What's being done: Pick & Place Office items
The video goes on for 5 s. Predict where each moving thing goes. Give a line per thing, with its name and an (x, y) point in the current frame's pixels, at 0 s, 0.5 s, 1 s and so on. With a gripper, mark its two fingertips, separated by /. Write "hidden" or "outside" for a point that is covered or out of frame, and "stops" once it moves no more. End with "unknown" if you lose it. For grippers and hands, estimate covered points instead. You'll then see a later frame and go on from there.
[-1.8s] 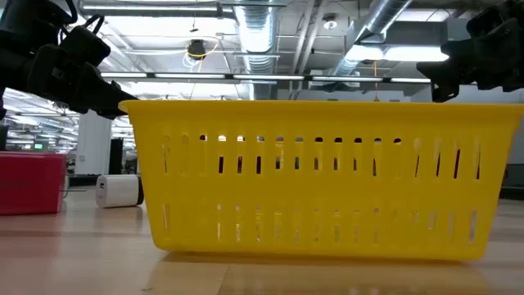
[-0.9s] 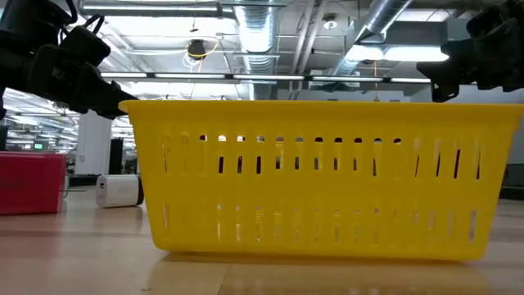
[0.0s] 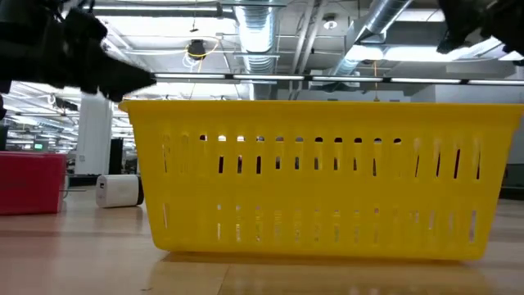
robot's left gripper: (158, 78)/(152, 71) (157, 66)/(149, 54) (150, 39)/(134, 20) outside outside outside outside outside outside outside (184, 5)/outside
robot's right gripper: outside outside (433, 8)/(413, 38) outside/(383, 17) (364, 98)/(372, 100) (373, 138)/(390, 147) (372, 181)/(388, 182) (372, 207)/(385, 204) (374, 174)/(381, 174) (379, 78)/(388, 83) (351, 105)/(360, 107)

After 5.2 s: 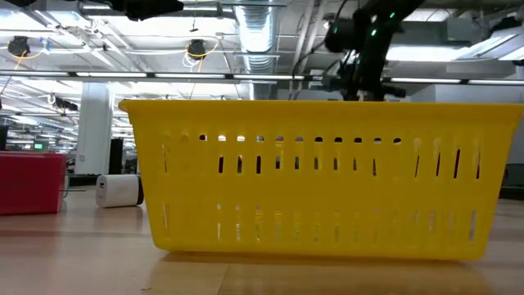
robot's right gripper: (349, 126)/(359, 127) (342, 160)/(351, 160) (344, 162)/(354, 164) (346, 183)/(355, 184) (341, 183)/(350, 183) (333, 180)/(353, 182) (352, 148)/(366, 148) (397, 83)/(413, 89) outside outside outside

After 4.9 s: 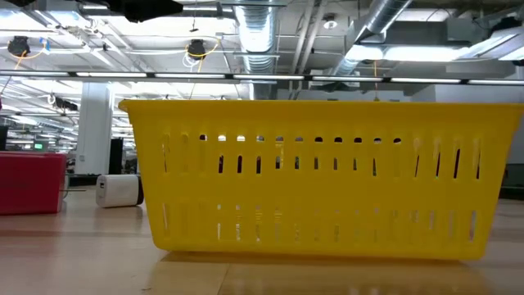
small teal and white item: hidden hidden hidden hidden hidden hidden (432, 20) (357, 59) (337, 91) hidden hidden
robot's left gripper: (183, 8)/outside (183, 7)/outside (183, 7)/outside (183, 7)/outside (183, 7)/outside (183, 7)/outside (183, 7)/outside (183, 7)/outside (176, 25)/(178, 20) (164, 36)/(159, 29) (163, 42)/(156, 33)
robot's right gripper: outside outside outside outside outside outside (418, 28)/(430, 33) (352, 63)/(361, 64) (333, 104)/(342, 104) (342, 129)/(350, 128) (347, 147)/(356, 148)

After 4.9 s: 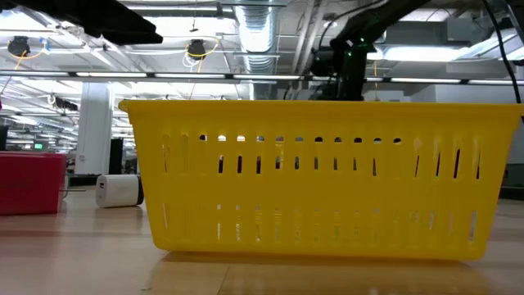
robot's left gripper: (163, 41)/(157, 32) (165, 34)/(159, 25) (167, 22)/(162, 13) (168, 15)/(163, 7) (168, 17)/(163, 9) (168, 18)/(163, 10) (167, 20)/(162, 11) (167, 21)/(160, 12) (164, 34)/(154, 22) (160, 64)/(156, 57) (135, 118)/(111, 116)
robot's right gripper: (340, 139)/(349, 140) (355, 158)/(364, 160) (356, 160)/(365, 162) (349, 167)/(358, 169) (345, 175)/(354, 176) (341, 176)/(355, 177) (333, 153)/(347, 156) (332, 98)/(345, 103) (339, 47)/(353, 57) (391, 21)/(403, 35) (393, 18)/(406, 32)

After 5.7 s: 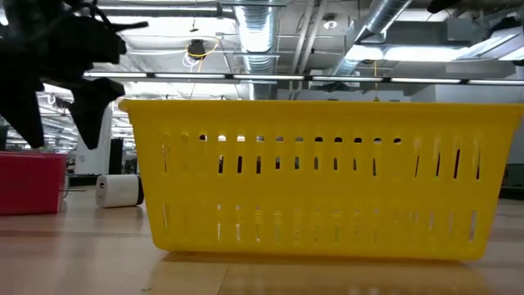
teal item in clear packaging: (52, 187) (52, 187) (52, 187) (52, 187) (53, 187) (54, 187) (56, 187) (75, 147) (93, 107) hidden hidden
robot's left gripper: (93, 148)/(39, 147) (85, 169)/(29, 178) (73, 183)/(26, 194) (70, 178)/(30, 185) (69, 179)/(22, 186) (67, 188)/(20, 198) (60, 190)/(27, 198) (68, 175)/(45, 180) (131, 75)/(110, 61) outside outside
robot's right gripper: outside/(430, 12) outside/(430, 12) outside/(430, 8) outside/(430, 8) outside/(434, 5) outside/(435, 3) outside/(435, 3) outside outside outside outside

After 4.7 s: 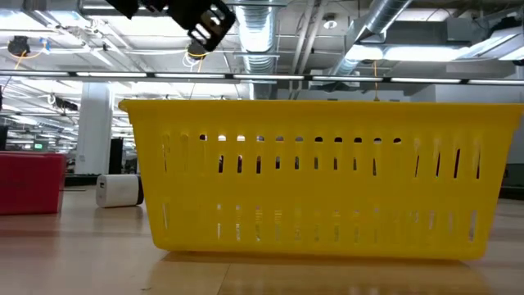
robot's left gripper: outside outside outside outside outside outside (230, 37)/(209, 12) (212, 87)/(211, 88) (223, 82)/(225, 83) (214, 65)/(213, 63) (212, 61)/(210, 57)
robot's right gripper: outside outside outside outside outside outside outside (344, 15)/(350, 19) (382, 85)/(394, 86) (358, 132)/(368, 134) (355, 143)/(365, 143)

